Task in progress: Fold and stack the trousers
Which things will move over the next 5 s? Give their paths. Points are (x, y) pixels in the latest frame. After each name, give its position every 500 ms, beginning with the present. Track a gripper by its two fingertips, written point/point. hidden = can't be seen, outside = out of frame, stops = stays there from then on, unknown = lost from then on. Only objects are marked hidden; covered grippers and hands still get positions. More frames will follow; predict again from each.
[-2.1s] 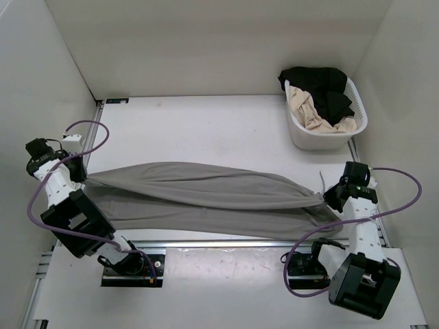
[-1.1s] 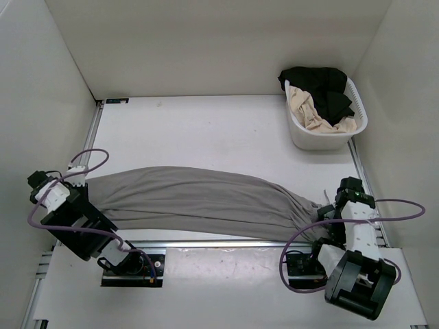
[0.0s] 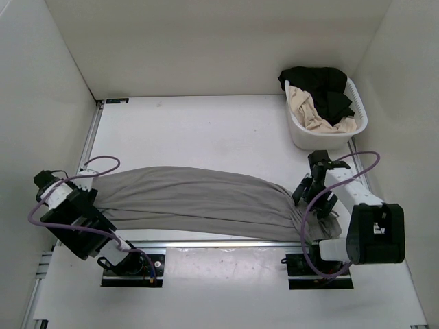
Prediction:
grey trousers: (206, 202) (206, 202) (204, 203) (205, 199) (207, 186) (209, 187) (209, 187) (208, 188) (206, 189) (210, 191) (213, 191)
robot's left gripper: (76, 208)/(90, 213) (86, 213)/(86, 213) (78, 208)/(78, 208) (83, 208)/(83, 208) (97, 187)/(97, 187) (94, 186)/(95, 186) (93, 186)/(95, 187) (91, 186)/(91, 186) (85, 180)/(85, 180) (94, 206)/(98, 209) (68, 185)/(79, 191)
robot's right gripper: (298, 205)/(317, 217) (297, 209)/(316, 221) (297, 211)/(317, 221) (311, 199)/(312, 199) (314, 174)/(330, 184) (323, 176)/(341, 186) (312, 203)/(321, 212) (324, 203)/(324, 203) (345, 194)/(345, 194) (345, 205)/(345, 205) (344, 198)/(355, 209)

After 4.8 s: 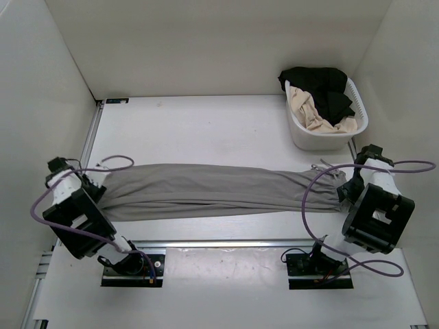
grey trousers: (213, 191) (214, 191) (215, 190) (215, 187) (214, 185) (212, 175) (210, 175) (209, 175) (209, 175) (208, 175) (207, 178)
robot's left gripper: (83, 203)/(93, 210) (87, 180)/(99, 185) (112, 181)/(114, 182) (106, 171)/(107, 172) (105, 169)/(106, 170) (86, 149)/(100, 153) (122, 171)/(130, 176) (140, 174)/(146, 180) (141, 178)/(141, 178) (140, 187)/(140, 187) (139, 206)/(139, 206)
robot's right gripper: (343, 202)/(351, 211) (322, 180)/(336, 187) (219, 173)/(232, 168) (254, 182)/(265, 182) (290, 185)/(300, 188) (285, 174)/(300, 177) (292, 179)/(309, 185) (310, 201)/(325, 211) (314, 206)/(328, 217) (317, 207)/(330, 218) (321, 205)/(334, 217)

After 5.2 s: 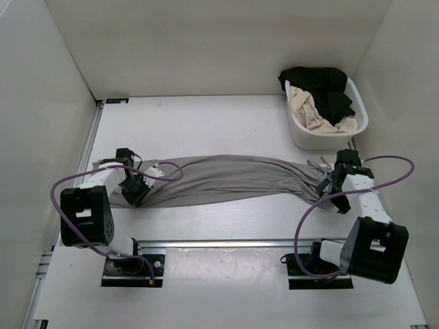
grey trousers: (207, 180) (207, 180) (207, 180) (213, 182) (224, 184) (212, 184) (204, 184) (200, 184) stops
robot's left gripper: (139, 205)/(139, 206) (128, 191)/(135, 198) (121, 188)/(129, 195) (110, 180)/(122, 187) (113, 185)/(126, 189) (117, 187)/(130, 190) (118, 186)/(130, 189) (115, 184)/(128, 188) (98, 133)/(116, 140) (209, 169)/(214, 185) (217, 175)/(224, 190)
robot's right gripper: (323, 197)/(339, 211) (319, 193)/(335, 210) (327, 191)/(330, 193) (341, 190)/(342, 191) (353, 175)/(354, 176) (255, 173)/(256, 173) (230, 172)/(232, 172) (193, 190)/(210, 186) (195, 174)/(218, 174) (291, 181)/(309, 194) (281, 187)/(299, 197)

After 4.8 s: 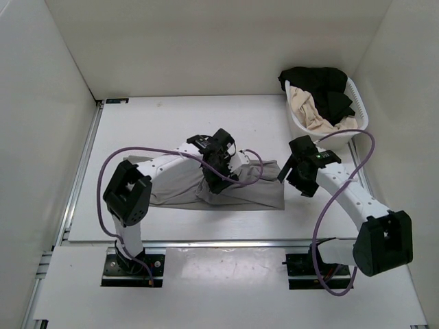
grey trousers: (200, 184) (200, 184) (199, 184) (196, 184) (196, 184) (196, 184) (196, 184) (195, 184) (194, 184) (212, 182) (257, 178)
robot's left gripper: (213, 178)/(220, 193) (220, 185)/(221, 186) (205, 177)/(205, 177) (195, 190)/(198, 191) (195, 167)/(206, 178) (210, 179)/(212, 181) (203, 166)/(204, 167) (197, 174)/(198, 175) (187, 167)/(201, 174) (131, 164)/(151, 169) (146, 171)/(164, 176)
robot's right gripper: (283, 182)/(302, 193) (278, 193)/(295, 204) (277, 192)/(295, 202) (277, 193)/(295, 202) (275, 182)/(295, 190) (269, 189)/(287, 198) (273, 198)/(273, 198) (261, 183)/(278, 190) (263, 185)/(263, 185) (280, 175)/(280, 175) (318, 154)/(318, 154)

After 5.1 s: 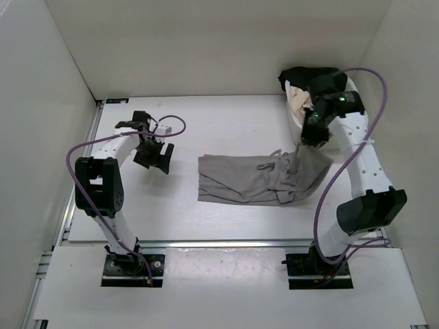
grey trousers: (263, 178) (245, 181) (242, 182) (230, 180) (230, 179) (230, 179) (230, 176) (233, 166) stops
robot's left gripper: (151, 168)/(168, 173) (178, 173)/(192, 178) (182, 169)/(195, 173) (144, 145)/(161, 148) (183, 149)/(196, 159) (187, 159)/(195, 165) (198, 154)/(198, 154) (202, 133)/(207, 137) (188, 137)/(199, 154) (190, 163)/(197, 177) (190, 176)/(190, 176)
robot's right gripper: (305, 145)/(305, 145) (218, 172)/(218, 172) (205, 167)/(205, 167) (180, 172)/(198, 173) (266, 156)/(285, 163) (257, 157)/(268, 161) (265, 161)/(265, 161) (269, 151)/(269, 152) (260, 144)/(272, 148) (249, 143)/(264, 144) (245, 155)/(246, 155)

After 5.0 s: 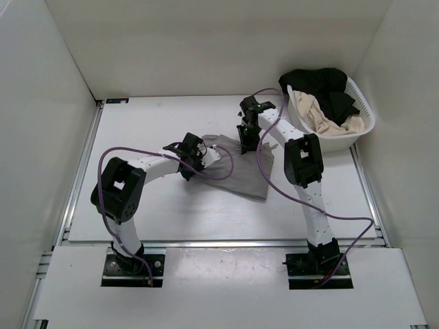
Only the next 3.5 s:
grey trousers: (233, 166) (231, 165) (230, 165) (229, 164) (227, 161) stops
robot's left gripper: (191, 175)/(191, 175) (183, 172)/(191, 185) (194, 126)/(206, 140) (196, 144)/(201, 148) (180, 143)/(193, 150) (150, 108)/(170, 117) (94, 165)/(117, 164) (94, 161)/(118, 159)
robot's right gripper: (244, 155)/(247, 155) (237, 147)/(252, 147) (251, 130)/(270, 132) (261, 180)/(269, 183) (255, 169)/(267, 172) (281, 138)/(305, 141) (316, 139)/(343, 147) (317, 139)/(343, 147)

